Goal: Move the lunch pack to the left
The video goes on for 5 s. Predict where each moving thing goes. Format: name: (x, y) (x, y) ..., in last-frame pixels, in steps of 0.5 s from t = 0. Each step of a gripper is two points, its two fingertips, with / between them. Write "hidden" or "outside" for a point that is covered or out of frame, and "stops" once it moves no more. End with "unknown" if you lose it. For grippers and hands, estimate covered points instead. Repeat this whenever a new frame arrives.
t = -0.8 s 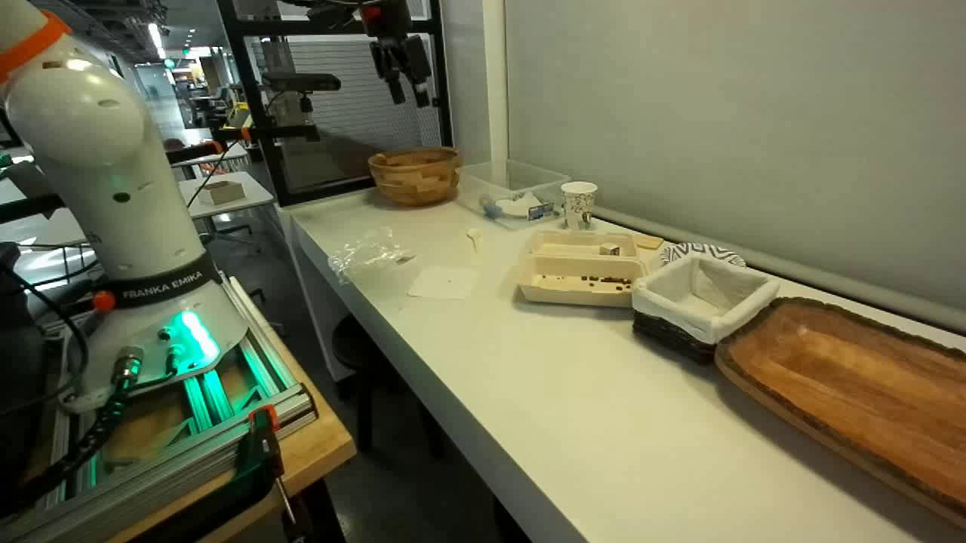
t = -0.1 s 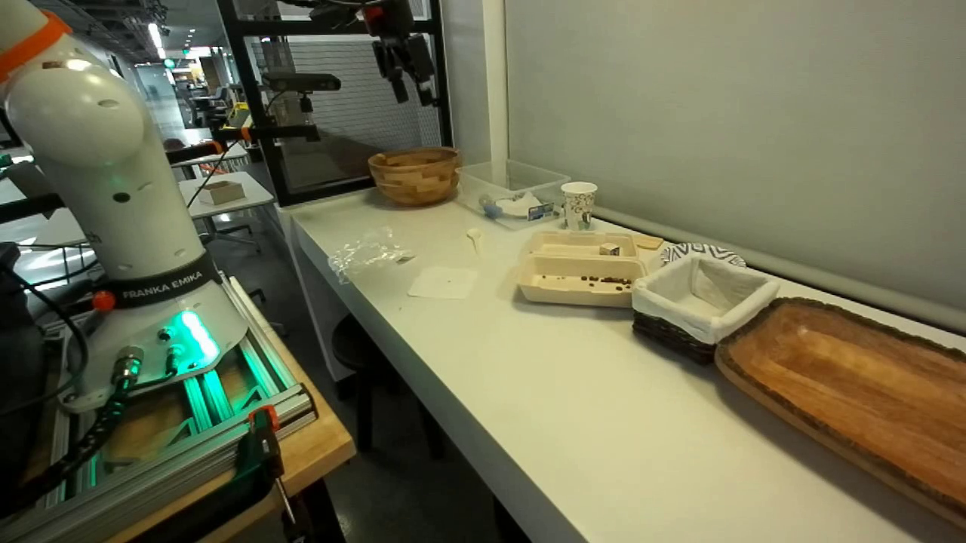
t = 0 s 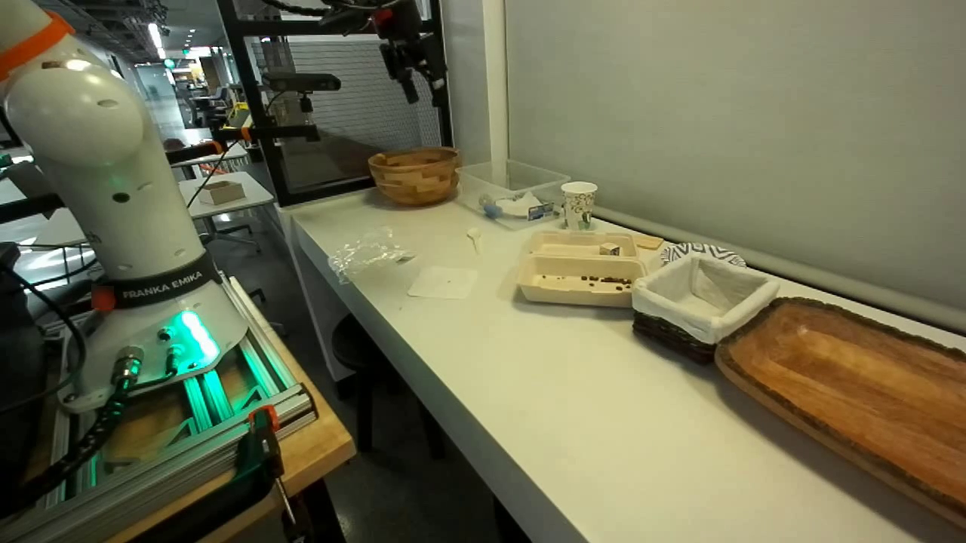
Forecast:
gripper: (442, 103)/(416, 103) (492, 153)/(457, 157) (498, 159)/(463, 163) (513, 172)/(475, 180) (519, 195)/(482, 204) (541, 218)/(503, 223) (553, 237)/(516, 239) (543, 244)/(522, 245) (541, 247)/(526, 247) (536, 251)/(530, 251) (524, 249)/(522, 249)

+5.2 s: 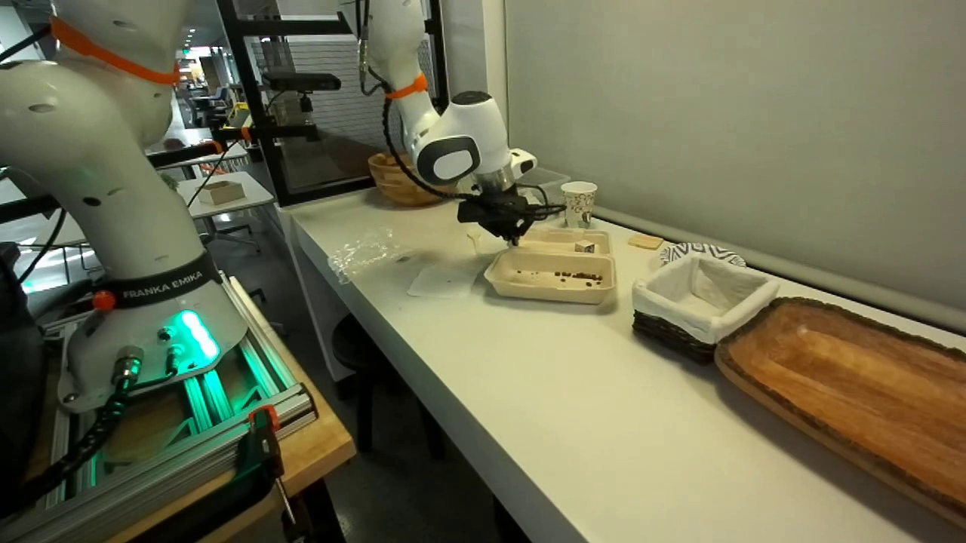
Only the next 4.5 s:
beige clamshell lunch pack: (552, 265) (518, 254) (506, 249) (486, 245) (456, 240) (448, 236) (464, 236) (479, 238) stops
gripper: (515, 246)/(513, 246) (483, 231)/(482, 231) (461, 224)/(460, 224) (459, 224)/(458, 224) (417, 222)/(416, 222) (398, 213)/(397, 213) (416, 213)/(415, 213) (432, 219)/(431, 219) (426, 224)/(425, 224) (424, 221)/(414, 222)

